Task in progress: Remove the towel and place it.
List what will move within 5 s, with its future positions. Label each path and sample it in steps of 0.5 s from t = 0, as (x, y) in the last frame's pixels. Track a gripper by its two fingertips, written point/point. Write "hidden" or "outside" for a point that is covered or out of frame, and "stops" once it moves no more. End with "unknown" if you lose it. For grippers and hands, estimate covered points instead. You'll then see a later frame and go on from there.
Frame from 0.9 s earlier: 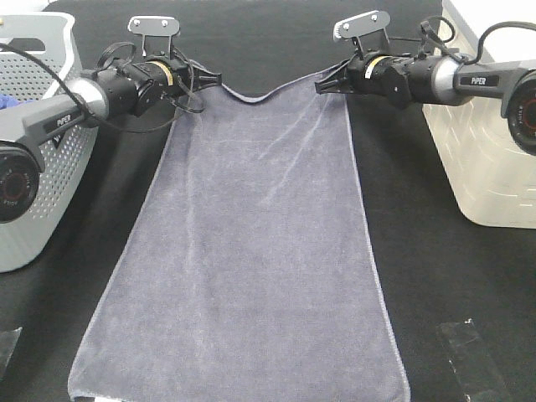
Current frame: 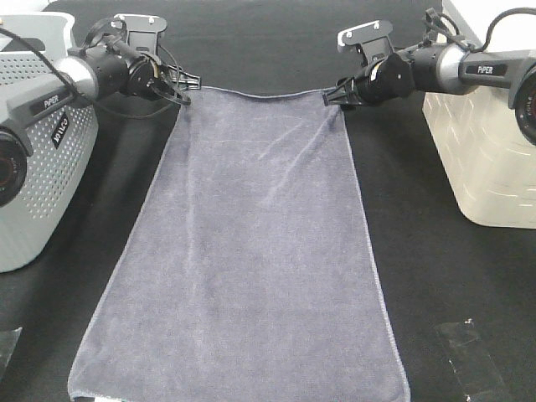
left gripper: (200, 83)/(189, 100) (199, 50)/(187, 70) (200, 3)/(188, 19) outside outside outside outside outside outside outside outside
right gripper: (324, 98)/(329, 103) (328, 68)/(340, 79) (317, 12)/(332, 27) outside outside outside outside outside outside outside outside

